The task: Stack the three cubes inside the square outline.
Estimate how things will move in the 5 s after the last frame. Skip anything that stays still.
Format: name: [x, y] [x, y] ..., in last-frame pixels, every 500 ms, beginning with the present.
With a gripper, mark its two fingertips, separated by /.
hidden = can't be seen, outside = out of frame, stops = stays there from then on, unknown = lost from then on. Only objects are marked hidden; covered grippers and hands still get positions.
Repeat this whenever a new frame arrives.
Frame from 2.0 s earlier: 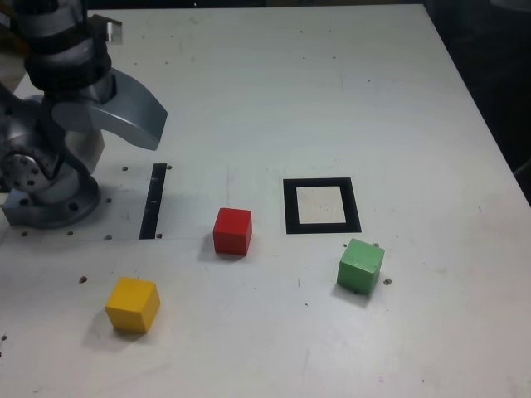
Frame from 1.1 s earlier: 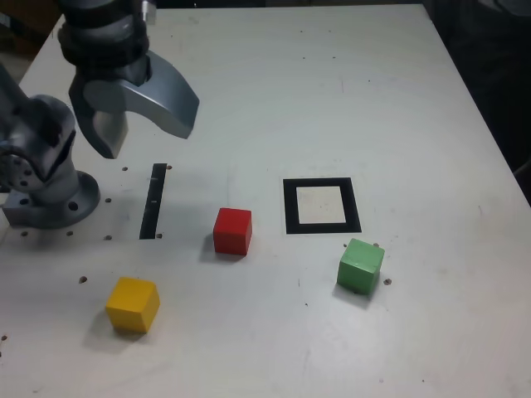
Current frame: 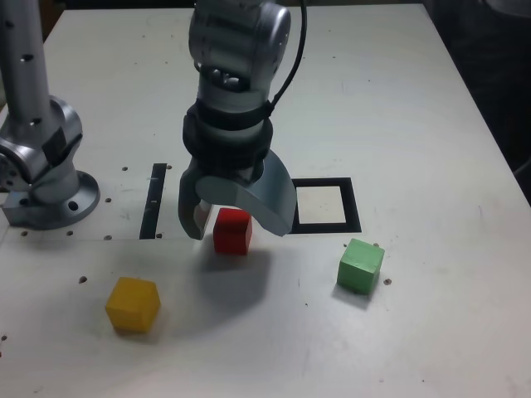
red cube: [232, 231] [232, 231] [234, 233] [235, 233] [244, 222] [277, 177] [310, 174] [319, 187] [323, 194] stops
gripper: [282, 247]/[205, 228] [281, 255]/[213, 239] [255, 248]/[211, 236] [260, 248]/[223, 240] [259, 242]/[229, 235] [300, 190]/[269, 185] [332, 187]/[301, 183] [338, 202]/[305, 196] [365, 211]/[308, 200] [363, 186]/[292, 174] [372, 200]/[287, 185]

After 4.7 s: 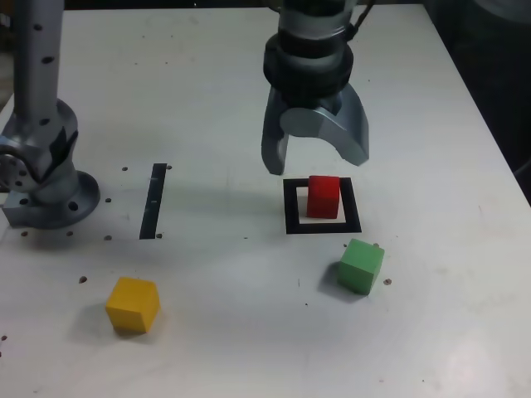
yellow cube: [133, 305] [133, 305] [133, 305] [133, 305] [133, 305] [133, 305] [133, 305] [133, 303] [135, 293] [174, 236] [253, 175]
gripper: [363, 178]/[285, 166] [325, 194]/[243, 176] [181, 238]/[100, 203] [140, 299]/[62, 258] [162, 333]/[81, 298] [164, 343]/[95, 315] [161, 343]/[110, 323] [171, 323]/[126, 308] [150, 310]/[126, 302] [186, 250]/[161, 242] [276, 189]/[250, 183]

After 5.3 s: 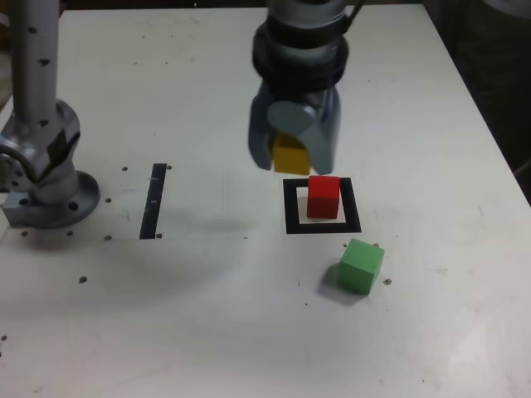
yellow cube: [293, 151] [314, 150] [324, 163] [326, 171] stops
gripper: [309, 170]/[284, 164] [326, 170]/[303, 164] [337, 183]/[311, 176] [350, 194]/[311, 183] [367, 197]/[304, 178] [359, 165]/[285, 145] [389, 195]/[304, 165] [390, 251]/[307, 213] [403, 298]/[326, 258] [386, 297]/[327, 266] [369, 290]/[336, 273]

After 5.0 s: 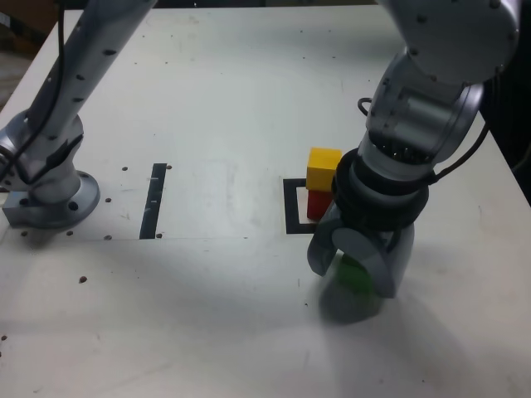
green cube: [360, 266] [360, 266] [346, 213] [334, 169] [328, 156] [323, 142] [323, 141] [325, 143] stops
gripper: [369, 290]/[336, 273] [361, 283]/[347, 276] [348, 246]/[337, 241] [325, 128]/[313, 125] [321, 143]/[310, 140] [324, 151]/[312, 148] [355, 169]/[315, 158] [381, 162]/[303, 142] [283, 127]/[203, 105] [207, 146]/[132, 132] [173, 190]/[102, 174]

